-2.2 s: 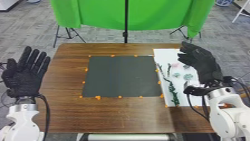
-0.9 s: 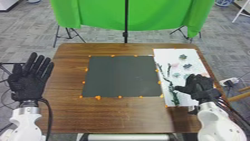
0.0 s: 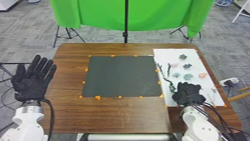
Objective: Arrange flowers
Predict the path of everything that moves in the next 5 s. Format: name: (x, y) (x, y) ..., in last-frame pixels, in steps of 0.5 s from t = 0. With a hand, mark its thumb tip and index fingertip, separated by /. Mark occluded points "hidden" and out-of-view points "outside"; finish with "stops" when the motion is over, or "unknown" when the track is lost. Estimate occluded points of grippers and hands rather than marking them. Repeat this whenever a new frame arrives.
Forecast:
green leafy sprig: (173, 93) (173, 93) (169, 92) (160, 86) (137, 86) (115, 86) (101, 86) (100, 87) stops
left black-gloved robot hand: (21, 65)/(38, 56) (22, 65)/(39, 56) (21, 66)/(38, 57) (20, 68)/(37, 59) (27, 66)/(44, 57) (34, 63)/(51, 55) (37, 62)/(53, 54) (34, 64)/(50, 56) (31, 66)/(47, 57) (32, 67)/(48, 58) (34, 66)/(50, 58)
right black-gloved robot hand: (173, 97)/(179, 85) (172, 96)/(176, 85) (168, 95)/(173, 85) (159, 84)/(164, 78) (136, 85)/(140, 78) (113, 87)/(117, 78) (99, 89)/(102, 79) (97, 91)/(99, 82) (94, 94)/(96, 84) (92, 93)/(96, 83) (92, 91)/(96, 81)

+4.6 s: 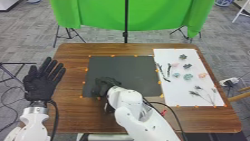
thin branched stem with yellow-green buds: (204, 95) (204, 95) (204, 95) (204, 95) (204, 95) hidden hidden (204, 95) (206, 95) (174, 80) (144, 71)
left black-gloved robot hand: (33, 66)/(49, 58) (35, 66)/(51, 58) (37, 65)/(52, 57) (35, 67)/(51, 59) (34, 68)/(49, 60) (29, 71)/(44, 61) (29, 72)/(44, 62) (29, 73)/(44, 64) (31, 74)/(45, 65) (34, 75)/(47, 66) (37, 75)/(50, 67)
right black-gloved robot hand: (92, 92)/(96, 81) (92, 91)/(96, 80) (91, 91)/(96, 80) (93, 92)/(98, 80) (95, 84)/(100, 74) (169, 65)/(167, 59) (194, 85)/(198, 79) (208, 97)/(214, 92) (209, 98)/(213, 93) (178, 83)/(181, 78) (147, 73)/(150, 67)

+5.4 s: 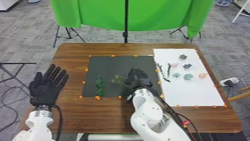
thin branched stem with yellow-green buds: (126, 81) (118, 85) (118, 85) (118, 87) stops
dark forked twig: (164, 72) (164, 72) (164, 72) (164, 72) (164, 72) (164, 72) (164, 73) (164, 73) (164, 73) (159, 75) (154, 79)
left black-gloved robot hand: (39, 72)/(53, 65) (41, 72)/(56, 64) (41, 73)/(56, 65) (40, 75)/(54, 67) (40, 76)/(55, 68) (42, 76)/(56, 69) (43, 77)/(57, 69) (45, 77)/(58, 70) (46, 78)/(60, 71) stops
right black-gloved robot hand: (125, 82)/(129, 76) (116, 86)/(121, 79) (114, 85)/(121, 76) (118, 89)/(124, 81) (120, 89)/(126, 80) (121, 86)/(127, 77) (130, 82)/(136, 73) (144, 77)/(149, 68) (158, 72)/(162, 62) (157, 72)/(161, 62) (153, 75)/(158, 65)

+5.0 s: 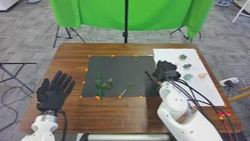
dark forked twig: (154, 79) (154, 80) (153, 81) (151, 81) (151, 81) (152, 81) (146, 84) (141, 87) stops
left black-gloved robot hand: (46, 79)/(59, 72) (47, 79)/(61, 72) (48, 79)/(62, 72) (49, 79)/(62, 72) (49, 80)/(63, 73) (50, 81)/(63, 74) (50, 81)/(64, 74) (50, 81)/(64, 74) (50, 81)/(63, 74) (51, 81)/(64, 74) (53, 80)/(66, 72)
right black-gloved robot hand: (153, 75)/(158, 65) (150, 80)/(156, 70) (143, 87)/(149, 78) (141, 87)/(147, 78) (145, 86)/(151, 76) (148, 85)/(154, 75) (142, 89)/(148, 79) (136, 92)/(142, 83) (138, 94)/(144, 84) (164, 77)/(164, 66) (177, 77)/(176, 69)

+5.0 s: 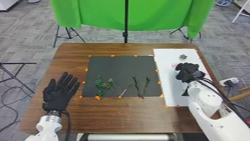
small pale blue flower: (177, 75) (175, 75) (146, 77) (97, 81) (88, 86) (90, 90) stops
large pale teal flower: hidden hidden hidden (188, 80) (188, 80) (188, 80) hidden hidden (188, 80) (188, 81) (159, 70)
left black-gloved robot hand: (53, 80)/(66, 72) (53, 80)/(66, 73) (53, 79)/(66, 73) (53, 78)/(66, 72) (52, 74)/(64, 69) (50, 72)/(62, 66) (46, 75)/(59, 69) (43, 76)/(57, 70) (45, 76)/(58, 70) (47, 78)/(60, 72) (48, 79)/(61, 73)
right black-gloved robot hand: (177, 77)/(176, 69) (174, 76)/(174, 68) (144, 77)/(143, 70) (94, 78)/(93, 73) (85, 84)/(83, 78) (93, 87)/(92, 79) (133, 72)/(133, 62) (173, 67)/(175, 57) (188, 77)/(191, 69) (186, 83)/(188, 76) (159, 73)/(160, 64)

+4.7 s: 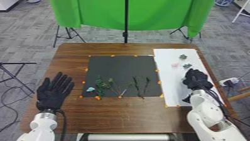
large pale teal flower: (186, 80) (142, 63) (100, 66) (100, 69) (99, 72) stops
left black-gloved robot hand: (47, 78)/(61, 73) (49, 80)/(62, 74) (50, 77)/(63, 72) (51, 76)/(64, 70) (52, 75)/(65, 69) (53, 74)/(65, 69) (50, 77)/(62, 71) (47, 79)/(59, 73) (45, 80)/(58, 74) stops
right black-gloved robot hand: (184, 82)/(187, 75) (142, 66)/(143, 58) (100, 69)/(98, 60) (99, 72)/(98, 63) (99, 74)/(98, 65) (105, 74)/(104, 65) (138, 69)/(138, 60) (170, 63)/(172, 54) (194, 71)/(198, 64) (199, 79)/(203, 72) (176, 70)/(179, 64)

